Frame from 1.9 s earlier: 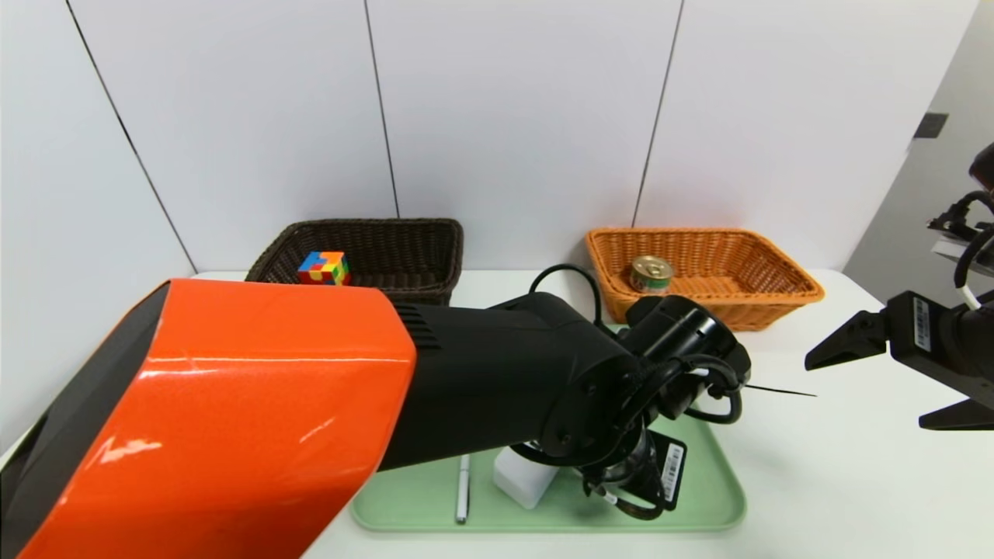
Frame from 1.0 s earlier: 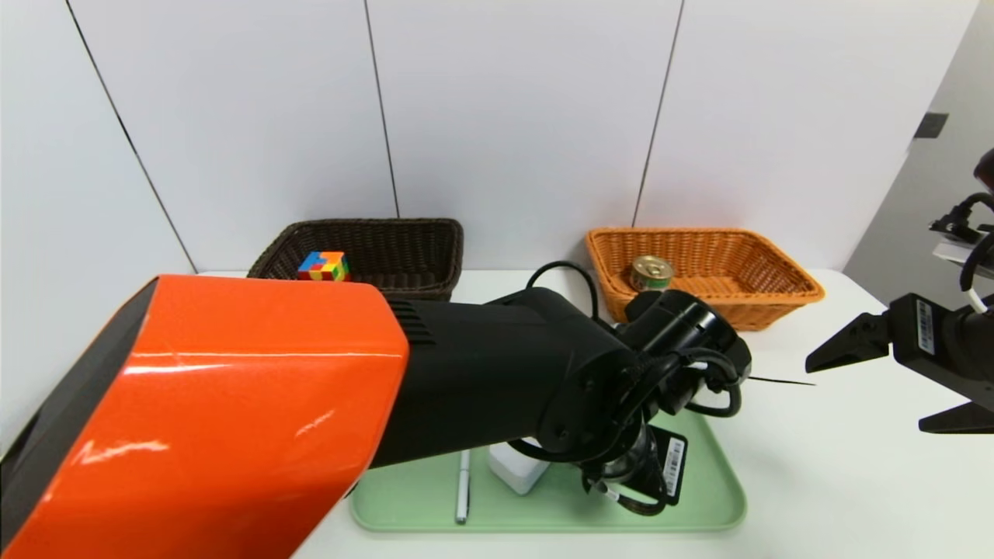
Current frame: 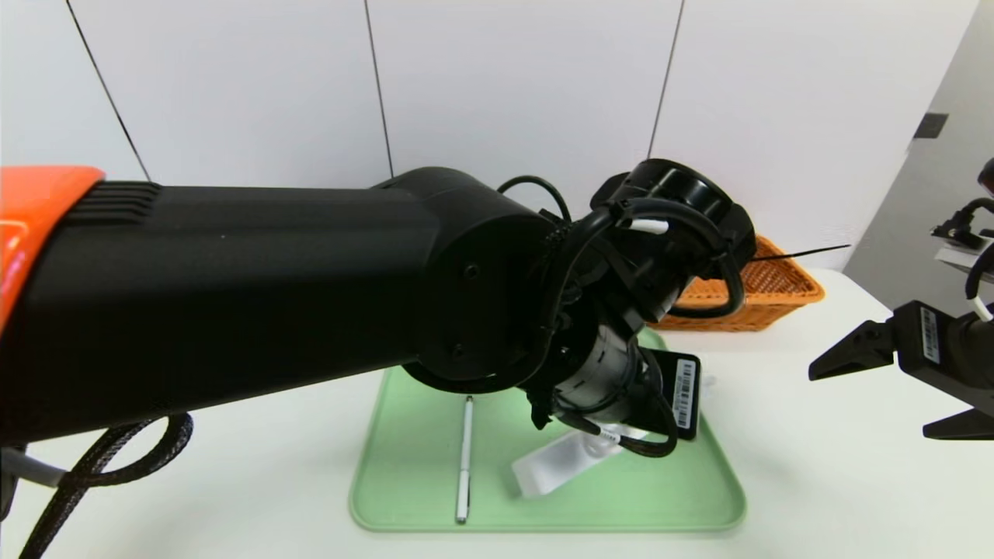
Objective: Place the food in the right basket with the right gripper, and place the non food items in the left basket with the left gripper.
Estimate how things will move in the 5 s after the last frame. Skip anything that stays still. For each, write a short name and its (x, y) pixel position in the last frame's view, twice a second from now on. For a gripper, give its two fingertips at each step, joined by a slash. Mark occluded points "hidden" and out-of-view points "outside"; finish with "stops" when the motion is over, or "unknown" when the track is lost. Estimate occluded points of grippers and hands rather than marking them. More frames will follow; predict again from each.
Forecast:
white power strip with cord: (613, 432) (611, 414) (594, 370) (544, 299) (478, 266) (415, 237) (395, 223) (374, 209) (356, 210) (338, 211) (336, 221)
robot's left gripper: (636, 399)/(642, 400) (636, 371)/(642, 372) (630, 335)/(636, 336) (547, 238)/(553, 239) (448, 183)/(453, 184) (411, 175)/(416, 175) (378, 183)/(382, 184) (362, 155)/(366, 156) (327, 153)/(330, 154) (322, 163)/(325, 164) (321, 177)/(324, 178)
robot's right gripper: (817, 378)/(926, 428) (817, 378)/(925, 428) (815, 377)/(924, 427) (813, 370)/(921, 420) (814, 351)/(918, 389) (789, 306)/(872, 299) (785, 313)/(864, 293) (795, 324)/(876, 304) (799, 328)/(880, 309) (798, 332)/(879, 312) (799, 342)/(880, 323)

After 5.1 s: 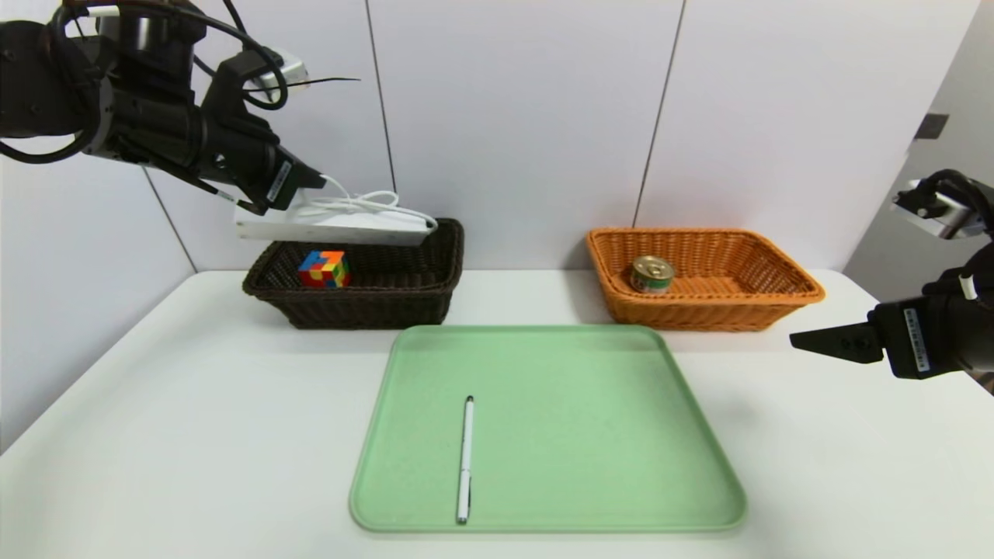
white power strip with cord: (335, 222) (337, 232) (338, 242) (357, 262) (366, 271) (367, 272) (367, 272) (367, 272) (367, 272) (367, 272) hidden
robot's left gripper: (320, 179)/(322, 180) (318, 189)/(320, 191) (326, 204)/(328, 206) (333, 206)/(340, 213) (333, 179)/(360, 209) (371, 185)/(425, 218) (407, 290)/(491, 310) (414, 376)/(509, 378) (423, 400)/(517, 404) (430, 415)/(521, 419) (433, 437)/(524, 439)
robot's right gripper: (799, 343)/(880, 324) (798, 344)/(879, 325) (795, 346)/(875, 327) (790, 347)/(870, 329) (788, 348)/(867, 330) (786, 341)/(867, 328) (788, 331)/(876, 332) (789, 337)/(878, 341) (790, 351)/(880, 357) stops

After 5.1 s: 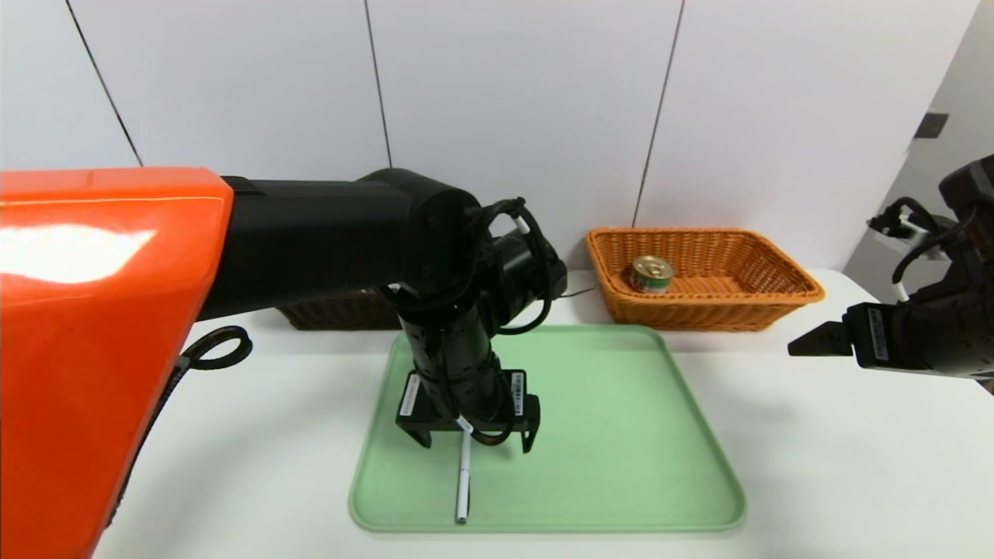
white pen: (464, 460) (464, 460) (464, 460) (464, 460) (464, 460) (463, 460) (463, 456) (460, 415) (445, 317) (406, 261) (372, 218)
robot's left gripper: (432, 439)/(522, 441) (429, 443)/(517, 448) (428, 441)/(514, 451) (427, 441)/(510, 451) (428, 441)/(511, 451) (451, 444)/(487, 449) (467, 444)/(470, 444) (465, 415)/(467, 415) (447, 300)/(449, 302) (395, 199)/(397, 200) (382, 209)/(383, 211)

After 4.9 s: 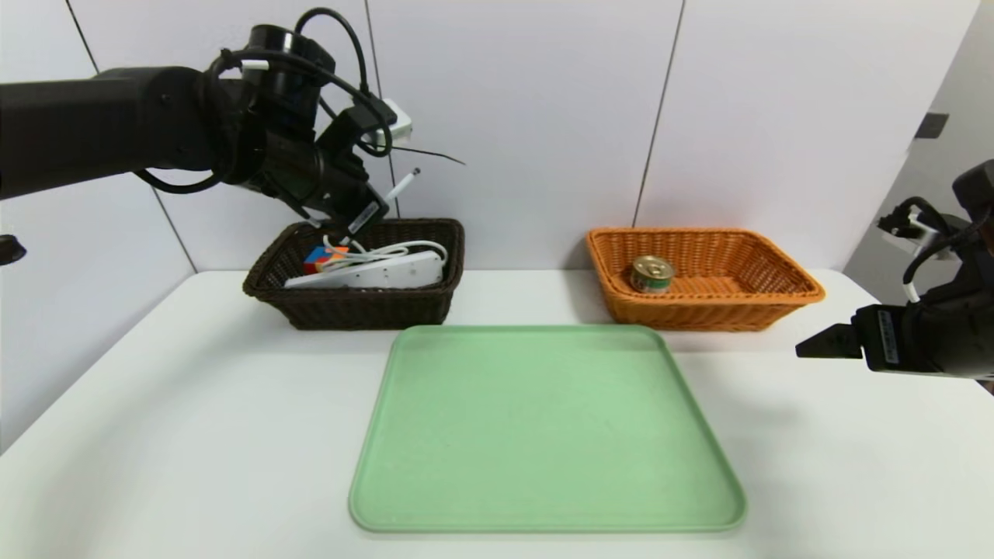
white pen: (371, 213) (376, 241) (378, 255) (381, 260) (378, 263) (371, 264) stops
robot's left gripper: (381, 203)/(383, 205) (390, 236)/(391, 238) (395, 250)/(396, 252) (396, 260)/(397, 262) (393, 264)/(394, 266) (381, 242)/(399, 272) (361, 179)/(402, 218) (255, 230)/(340, 241) (138, 319)/(244, 342) outside/(129, 392) outside/(65, 534)
robot's right gripper: (804, 355)/(896, 360) (801, 357)/(893, 361) (800, 356)/(891, 361) (800, 354)/(891, 358) (798, 353)/(889, 356) (798, 352)/(888, 355) (795, 347)/(884, 351) (774, 323)/(853, 319) (758, 276)/(830, 256) (851, 318)/(939, 300) (957, 447)/outside

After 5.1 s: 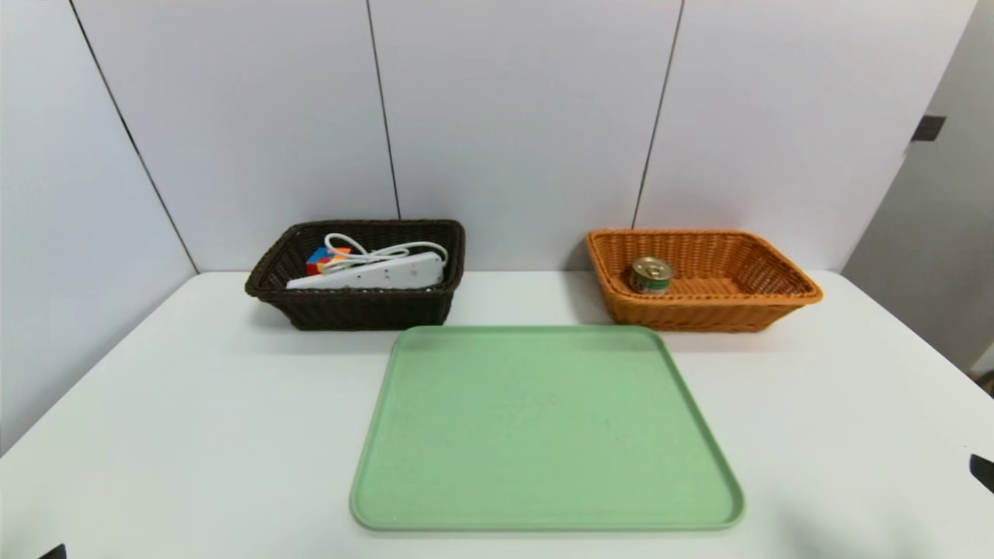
robot's left gripper: outside/(59, 548) outside outside outside outside outside outside outside stops
robot's right gripper: (974, 464)/outside outside outside outside outside outside outside outside outside outside outside

